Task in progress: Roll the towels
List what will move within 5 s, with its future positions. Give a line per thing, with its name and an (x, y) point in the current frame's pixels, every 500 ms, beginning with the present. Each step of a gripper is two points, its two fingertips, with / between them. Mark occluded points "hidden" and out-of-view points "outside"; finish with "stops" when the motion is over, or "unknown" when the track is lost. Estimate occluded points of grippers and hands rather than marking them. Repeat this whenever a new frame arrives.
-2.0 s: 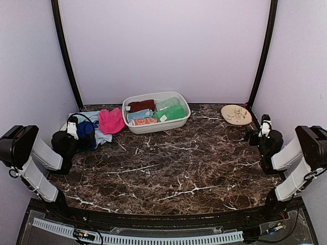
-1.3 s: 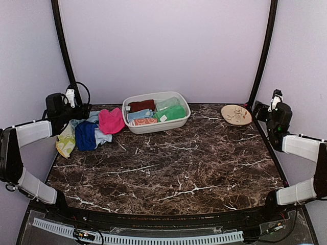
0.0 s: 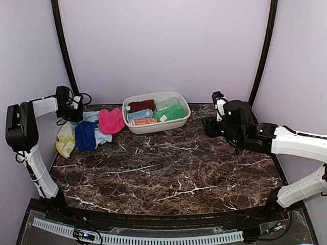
light blue towel: (84, 118) (85, 97) (96, 112) (113, 152) (113, 152) (113, 152) (114, 151) (114, 142) (105, 137) (101, 138) (111, 136)
robot's left gripper: (82, 119)/(82, 119) (76, 85)/(77, 85) (77, 45)/(77, 45) (91, 118)/(101, 123) (112, 169)/(114, 182) (110, 178)/(111, 187) (113, 175)/(113, 175) (105, 112)/(106, 112) (86, 99)/(86, 99) (85, 100)/(85, 100) (82, 100)/(83, 100)
robot's right gripper: (202, 119)/(215, 117) (199, 117)/(209, 115) (190, 117)/(201, 115) (182, 129)/(192, 125) (177, 132)/(187, 128) (179, 133)/(188, 129) (181, 129)/(189, 126) (173, 128)/(186, 123) (125, 126)/(137, 117) (109, 146)/(119, 134) (119, 133)/(121, 132)

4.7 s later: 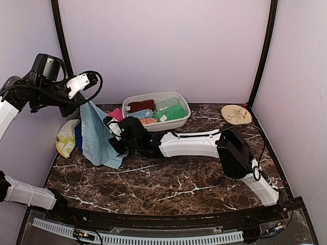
light blue towel: (101, 138) (119, 134) (138, 130) (148, 142) (144, 158) (138, 158) (135, 159) (135, 158) (138, 157) (148, 153) (147, 161)
robot's left gripper: (84, 100)/(85, 100) (81, 94)/(81, 94) (79, 73)/(79, 73) (87, 112)/(87, 112) (99, 124)/(99, 125) (97, 126)/(97, 126) (96, 125)/(97, 126) (96, 126)/(96, 126) (95, 127)/(95, 127) (86, 113)/(86, 113) (63, 109)/(63, 109)
robot's right gripper: (110, 139)/(118, 132) (128, 125)/(128, 125) (165, 71)/(165, 71) (170, 123)/(170, 123) (169, 128)/(182, 119) (140, 174)/(157, 157) (141, 192)/(151, 179) (143, 183)/(147, 179) (150, 171)/(150, 171) (189, 126)/(189, 126) (230, 119)/(230, 119)

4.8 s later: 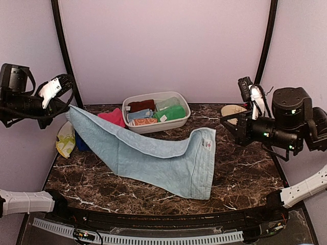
light blue towel: (152, 156) (138, 171) (124, 186) (124, 186) (124, 186) (124, 186) (126, 183) (141, 159) (150, 151) (158, 168) (160, 167)
robot's left gripper: (68, 106)/(68, 107) (75, 131)/(75, 132) (78, 133)/(78, 134) (76, 135)/(76, 135) (76, 135)/(76, 136) (76, 134)/(76, 134) (75, 134)/(75, 134) (75, 120)/(75, 120) (61, 112)/(61, 113) (84, 140)/(84, 141) (98, 135)/(98, 135)
robot's right gripper: (222, 119)/(222, 119) (218, 143)/(229, 140) (188, 189)/(195, 172) (186, 199)/(184, 184) (183, 195)/(181, 188) (182, 187)/(182, 186) (182, 169)/(182, 169) (204, 130)/(204, 130) (235, 120)/(235, 120) (228, 136)/(228, 136) (220, 138)/(220, 138)

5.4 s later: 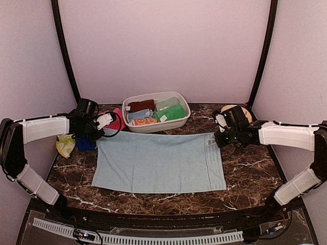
light blue towel: (159, 162) (159, 168) (159, 174) (160, 176) stops
robot's left gripper: (100, 130)/(100, 130) (95, 143)/(96, 143) (91, 155)/(91, 155) (92, 166)/(92, 166) (92, 174)/(92, 174) (91, 174)/(92, 178) (91, 161)/(94, 175) (94, 168)/(95, 180) (93, 172)/(94, 180) stops
robot's right gripper: (218, 136)/(218, 136) (219, 149)/(219, 149) (226, 167)/(226, 167) (231, 175)/(231, 175) (231, 182)/(231, 182) (228, 187)/(233, 186) (228, 177)/(236, 176) (227, 184)/(235, 184) (226, 184)/(230, 185) (226, 184)/(227, 185) (230, 181)/(230, 181)

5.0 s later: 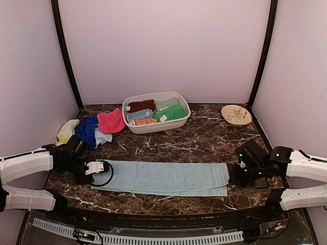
robot's left gripper: (92, 173)/(93, 181) (92, 173)/(93, 179) (93, 160)/(94, 166) (97, 165)/(98, 173) (96, 172)/(97, 179) (96, 170)/(97, 176) (95, 169)/(96, 175) (95, 165)/(96, 171) (97, 152)/(99, 162) (97, 167)/(98, 175) (97, 165)/(98, 174)
robot's right gripper: (230, 181)/(230, 181) (232, 183)/(232, 183) (233, 199)/(234, 199) (225, 189)/(233, 191) (226, 189)/(228, 189) (226, 187)/(226, 187) (225, 194)/(225, 194) (222, 199)/(225, 200) (226, 177)/(236, 179) (224, 178)/(232, 179) (220, 175)/(225, 176)

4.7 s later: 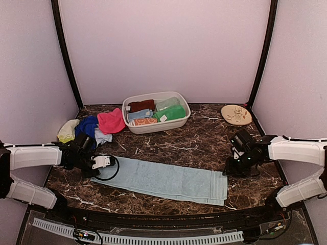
light blue towel: (159, 181) (161, 180) (173, 174) (180, 168) (168, 168) (161, 170) (158, 170) stops
robot's left gripper: (97, 165)/(98, 174) (97, 164)/(98, 173) (99, 158)/(101, 171) (94, 155)/(98, 167) (90, 153)/(94, 165) stops
robot's right gripper: (224, 174)/(232, 175) (222, 177)/(222, 177) (238, 157)/(238, 157) (228, 138)/(228, 138) (183, 148)/(183, 148) (149, 152)/(149, 152) (139, 149)/(139, 149) (129, 158)/(130, 158) (122, 153)/(127, 157) (151, 155)/(157, 158) (154, 169)/(160, 171)

